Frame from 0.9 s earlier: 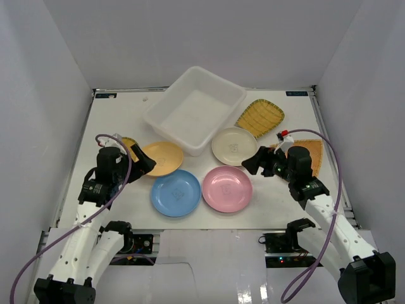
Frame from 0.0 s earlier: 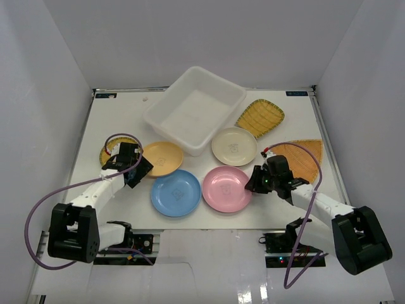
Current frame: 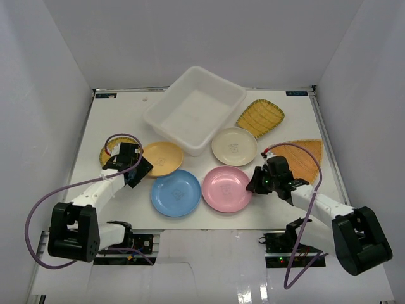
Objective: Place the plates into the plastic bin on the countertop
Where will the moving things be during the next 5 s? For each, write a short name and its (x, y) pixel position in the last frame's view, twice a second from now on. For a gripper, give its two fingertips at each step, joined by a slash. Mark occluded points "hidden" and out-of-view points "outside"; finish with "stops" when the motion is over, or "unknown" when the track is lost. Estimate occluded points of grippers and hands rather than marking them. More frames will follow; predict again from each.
pink plate: (227, 189) (227, 165) (209, 117) (203, 105) (204, 110) (204, 110) (204, 110) (205, 110) (206, 108) stops
yellow plastic plate: (161, 159) (161, 159) (156, 145) (163, 116) (177, 113) (183, 119) stops
cream plate: (235, 146) (235, 146) (235, 146) (235, 146) (235, 146) (233, 148) (239, 124) (207, 113) (187, 116) (183, 119) (182, 119)
blue plate: (176, 193) (178, 197) (179, 201) (179, 202) (179, 202) (179, 202) (179, 202) (182, 192) (182, 156) (191, 113) (185, 114)
left gripper: (153, 167)/(142, 155) (148, 168)/(143, 163) (139, 158)/(138, 154) (146, 129)/(145, 126) (165, 109)/(156, 95) (165, 137)/(147, 117) (149, 185)/(156, 171) (157, 195)/(161, 188) (160, 166)/(160, 163) (173, 122)/(171, 118) (176, 98)/(163, 81)
right gripper: (246, 188)/(249, 184) (249, 165)/(251, 162) (231, 118)/(232, 115) (220, 96)/(227, 82) (236, 130)/(245, 108) (251, 154)/(255, 145) (260, 132)/(261, 128) (227, 111)/(231, 96) (234, 100)/(246, 82) (280, 138)/(300, 121) (304, 161)/(328, 148)

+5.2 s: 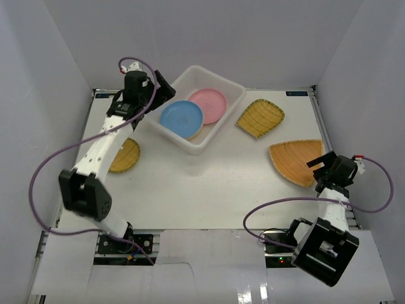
pink plate: (207, 106) (207, 106) (207, 106) (207, 102) (208, 98) (210, 98) stops
orange fan-shaped woven plate: (297, 160) (294, 154) (269, 103) (236, 101) (202, 115) (198, 117) stops
round woven bamboo plate: (120, 155) (120, 155) (120, 155) (120, 153) (121, 152) (121, 152) (123, 145) (125, 136) (140, 92) (194, 105) (186, 113)
oblong woven bamboo plate: (260, 118) (260, 118) (260, 118) (260, 118) (260, 118) (260, 118) (260, 118) (260, 119) (260, 122) (260, 104) (222, 86)
left gripper: (175, 93)/(157, 70) (149, 155)/(126, 139) (134, 163)/(119, 154) (128, 158)/(117, 152) (124, 153)/(114, 150) (121, 157)/(113, 152) (118, 155)/(113, 152) (117, 145)/(114, 142) (126, 105)/(126, 101) (181, 102)/(174, 94) (176, 105)/(154, 87)
right gripper: (308, 165)/(333, 152) (302, 169)/(307, 164) (283, 120)/(285, 117) (251, 104)/(259, 93) (215, 100)/(231, 80) (256, 112)/(279, 96) (265, 128)/(277, 137) (267, 125)/(274, 135) (270, 129)/(272, 132) (271, 111)/(273, 114) (235, 87)/(238, 90)

